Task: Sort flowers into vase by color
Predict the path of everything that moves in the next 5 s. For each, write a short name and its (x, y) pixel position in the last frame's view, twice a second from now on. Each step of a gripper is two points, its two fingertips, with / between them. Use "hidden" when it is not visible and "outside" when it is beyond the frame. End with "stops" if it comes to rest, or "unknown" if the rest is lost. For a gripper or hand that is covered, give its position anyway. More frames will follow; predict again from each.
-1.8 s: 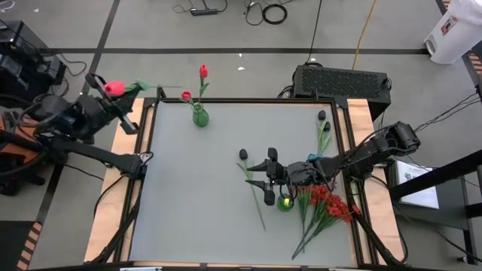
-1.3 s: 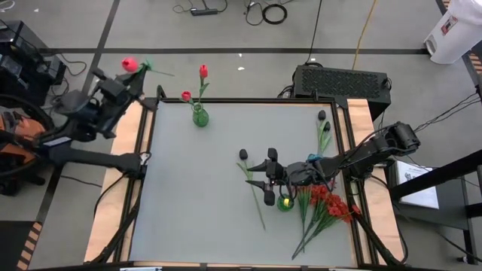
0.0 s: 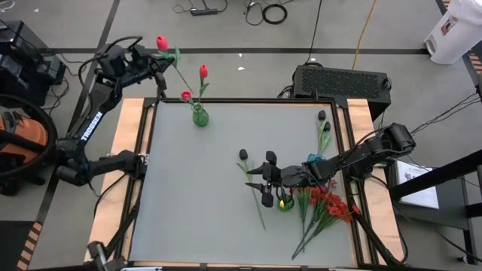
red tulip: (173, 62) (176, 69) (177, 71) (179, 73) (182, 75) (187, 80) (194, 87) stops
robot's left gripper: (173, 59)/(173, 59) (175, 65)/(175, 65) (175, 68)/(176, 69) (179, 69)/(179, 69) (180, 69)/(180, 69) (182, 71)/(183, 72) (181, 77)/(183, 81) (171, 75)/(174, 79) (159, 82)/(161, 87) (159, 104)/(160, 109) (159, 123)/(158, 129)

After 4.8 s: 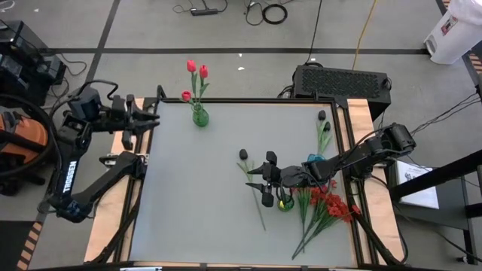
robot's left gripper: (159, 117)/(159, 123) (160, 132)/(160, 138) (163, 140)/(162, 146) (169, 139)/(168, 143) (167, 130)/(166, 135) (164, 123)/(165, 129) (164, 122)/(165, 127) (161, 113)/(163, 118) stops
robot's right gripper: (246, 183)/(247, 173) (245, 183)/(247, 173) (245, 183)/(247, 173) (245, 183)/(247, 173) (245, 180)/(247, 170) (246, 181)/(248, 173) (252, 173)/(257, 168) (253, 176)/(259, 171) (247, 187)/(253, 183) (244, 175)/(251, 172) (244, 175)/(250, 172)

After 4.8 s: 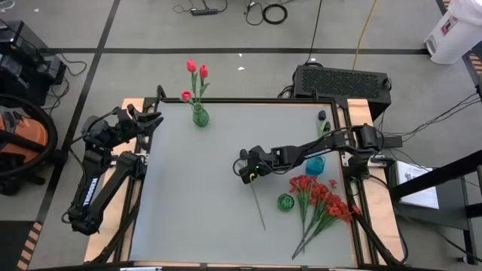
black tulip: (252, 186) (248, 188) (246, 189) (245, 187) (254, 187) (263, 187) stops
robot's right gripper: (244, 173)/(251, 170) (243, 175)/(248, 172) (245, 174)/(246, 174) (246, 172)/(246, 172) (254, 169)/(254, 169) (267, 171)/(267, 171) (265, 172)/(269, 170) (265, 177)/(270, 175) (264, 181)/(269, 179) stops

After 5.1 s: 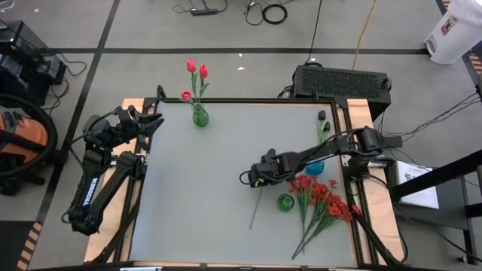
black tulip: (263, 186) (258, 182) (257, 182) (255, 182) (253, 183) (252, 179) (253, 171) (256, 155) (270, 148) (286, 138) (306, 126)
robot's right gripper: (262, 180)/(266, 180) (263, 172)/(268, 171) (262, 169)/(267, 168) (259, 168)/(263, 168) (255, 171)/(259, 170) (256, 170)/(256, 170) (255, 159)/(255, 159) (259, 146)/(259, 146) (271, 143)/(271, 143) (288, 135)/(288, 135) (310, 121)/(310, 121)

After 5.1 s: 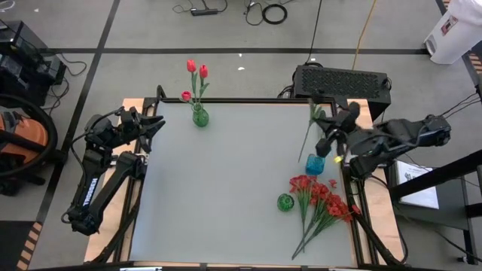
black tulip: (310, 123) (331, 114) (333, 118) (331, 124) (325, 133) (319, 141) (316, 145) (316, 142) stops
robot's right gripper: (314, 118)/(314, 118) (333, 111)/(333, 111) (335, 120)/(335, 120) (333, 120)/(333, 120) (326, 129)/(326, 129) (320, 139)/(320, 139) (319, 149)/(321, 141) (333, 135)/(336, 128) (339, 114)/(345, 108) (343, 108)/(349, 103) (339, 113)/(344, 108)

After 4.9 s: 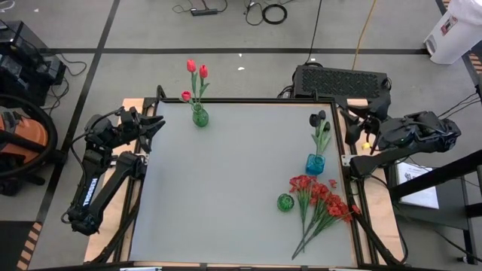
robot's right gripper: (339, 112)/(344, 108) (338, 115)/(343, 110) (344, 110)/(350, 106) (346, 99)/(351, 97) (337, 105)/(342, 104) (341, 116)/(347, 116) (341, 121)/(347, 123) (334, 127)/(340, 129) (330, 127)/(335, 129) (328, 131)/(333, 133) (324, 133)/(329, 135)

